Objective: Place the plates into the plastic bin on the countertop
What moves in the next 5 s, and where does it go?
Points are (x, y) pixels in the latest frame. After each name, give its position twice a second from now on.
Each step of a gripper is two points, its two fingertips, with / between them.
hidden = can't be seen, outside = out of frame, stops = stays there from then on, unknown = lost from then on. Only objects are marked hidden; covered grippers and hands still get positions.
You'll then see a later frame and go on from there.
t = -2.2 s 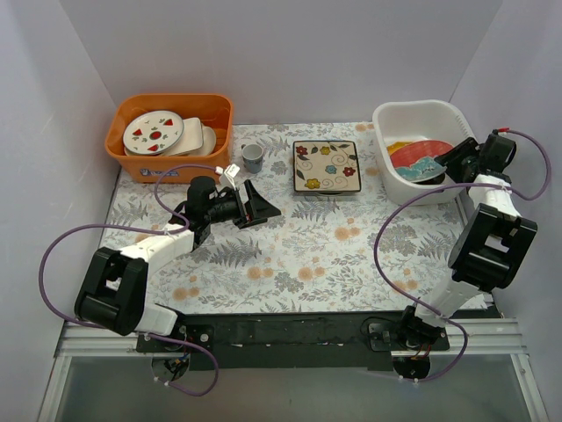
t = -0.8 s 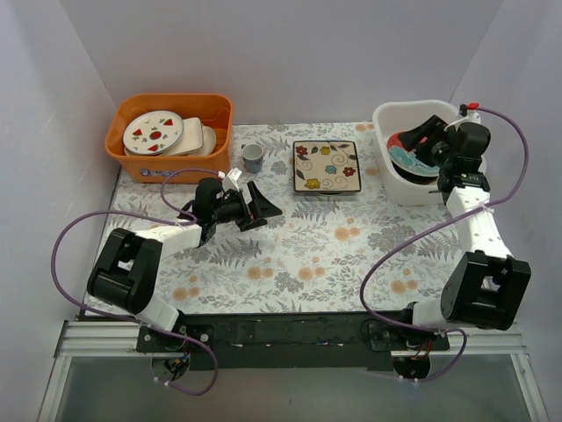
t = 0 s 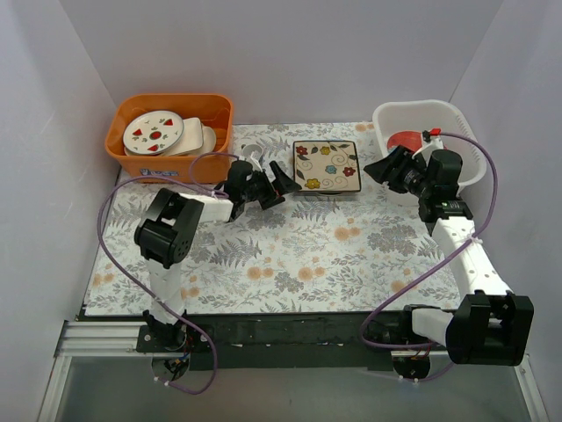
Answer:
cream square floral plate: (327, 166) (327, 166) (327, 166) (324, 170) (314, 185) (305, 200) (303, 205) (304, 207) (303, 208) (299, 207) (296, 206)
robot's left gripper: (284, 199)/(301, 187) (289, 192)/(306, 181) (300, 187)/(303, 184) (298, 190)/(301, 188) (290, 202)/(293, 200) (278, 220)/(281, 219) (275, 222)/(278, 221) (275, 219)/(278, 217) (271, 216)/(274, 215) (263, 218)/(266, 216) (264, 215)/(267, 212)
robot's right gripper: (365, 167)/(378, 173) (362, 174)/(375, 179) (362, 174)/(375, 179) (361, 177)/(373, 183) (360, 180)/(372, 186) (348, 200)/(359, 205) (340, 207)/(352, 211) (337, 207)/(350, 212) (334, 211)/(346, 216) (331, 214)/(342, 220) (330, 214)/(341, 221)

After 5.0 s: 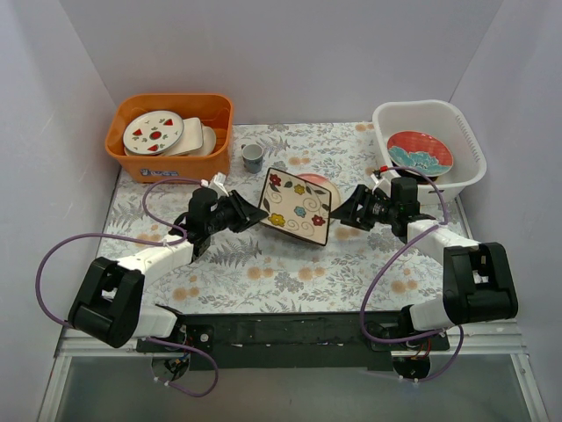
robot's left gripper: (265, 215)/(267, 212) (269, 213)/(272, 211) (268, 217)/(270, 215) (269, 219)/(272, 216) (271, 220)/(273, 217) (271, 224)/(274, 221) (272, 224)/(274, 221) (272, 224)/(274, 221) (273, 227)/(275, 224) (269, 221)/(281, 212) (262, 216)/(277, 207)
robot's right gripper: (330, 214)/(340, 220) (329, 214)/(338, 221) (327, 216)/(332, 220) (329, 218)/(332, 220) (331, 211)/(333, 212) (330, 202)/(331, 203) (320, 203)/(323, 207) (317, 210)/(318, 211) (317, 211)/(317, 211) (309, 217)/(309, 217) (309, 215)/(309, 215)

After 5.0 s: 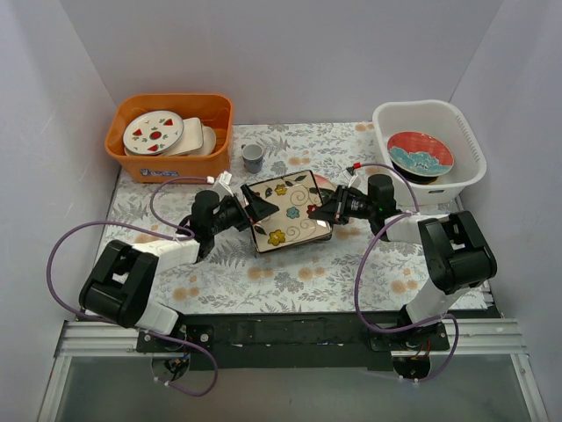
cream square floral plate: (287, 211) (287, 211) (295, 199) (313, 182) (333, 164) (354, 148) (381, 138) (410, 131) (433, 129) stops
robot's left gripper: (262, 216)/(277, 207) (254, 213)/(272, 204) (249, 213)/(269, 205) stops
robot's right gripper: (309, 215)/(309, 215) (310, 214)/(310, 214) (316, 205)/(316, 205) (334, 188)/(334, 188) (357, 169)/(357, 169) (374, 157)/(374, 157) (400, 150)/(400, 150) (424, 146)/(424, 146) (443, 145)/(443, 145) stops

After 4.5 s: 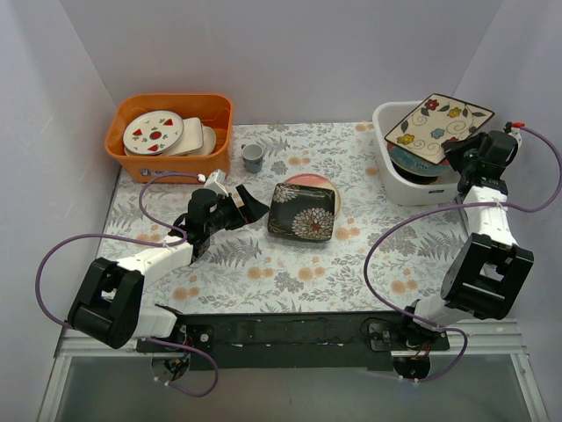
cream square floral plate: (439, 128) (436, 131) (430, 142) (425, 148) (420, 148) stops
robot's left gripper: (248, 215)/(268, 207) (248, 215)/(268, 207) (248, 215)/(268, 207) (248, 216)/(268, 208) (248, 216)/(269, 209) (249, 220)/(270, 212) (255, 227)/(273, 219) (263, 229)/(278, 222) (271, 228)/(278, 224) (278, 223)/(278, 222) (278, 223)/(279, 222)
robot's right gripper: (447, 145)/(447, 145) (445, 145)/(445, 145) (440, 155)/(440, 155) (432, 156)/(436, 162) (425, 154)/(435, 166) (426, 148)/(438, 160) (403, 140)/(415, 150) (380, 143)/(392, 150) (372, 153)/(385, 160) (368, 161)/(380, 167) (367, 163)/(379, 170)

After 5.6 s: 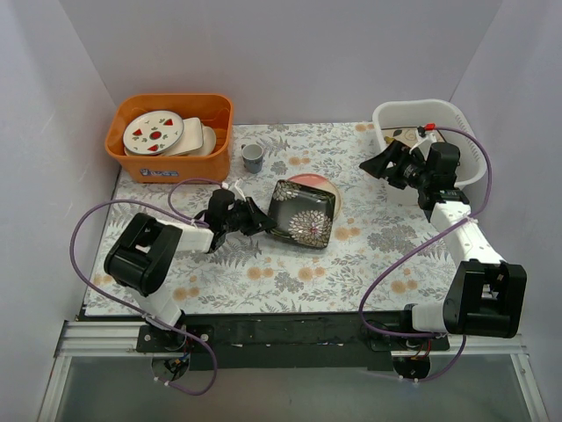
black square floral plate: (300, 214) (301, 199) (304, 193) (304, 194) (304, 192) (303, 192) (302, 193) (301, 193) (309, 186) (327, 168) (352, 155)
robot's left gripper: (275, 223)/(276, 222) (274, 210)/(275, 209) (275, 204)/(276, 204) (276, 204)/(277, 203) (274, 203)/(275, 203) (273, 203)/(276, 202) (270, 204)/(286, 198) (269, 203)/(286, 197) (269, 202)/(286, 196) stops
robot's right gripper: (361, 164)/(377, 172) (356, 168)/(371, 175) (343, 176)/(357, 183) (326, 185)/(338, 191) (321, 188)/(321, 188) (321, 187)/(321, 187) (319, 188)/(320, 188) (319, 188)/(320, 188) (322, 184)/(322, 184) (346, 164)/(346, 164) (372, 153)/(373, 153)

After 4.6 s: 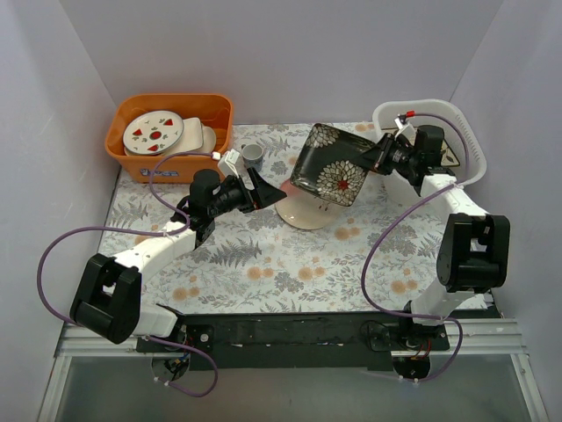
black square floral plate: (334, 164) (358, 152) (377, 141) (394, 134) (410, 133) (421, 132) (427, 133) (428, 140) (424, 144) (422, 147) (419, 147)
robot's right gripper: (353, 160)/(353, 160) (378, 150)/(379, 150) (396, 140)/(397, 141) (414, 135)/(414, 136) (431, 136)/(431, 136) (441, 135)/(442, 136) (451, 141)/(452, 142) (445, 147)/(446, 148) (439, 150)/(440, 151) (435, 155)/(436, 157) (428, 157)/(434, 165)

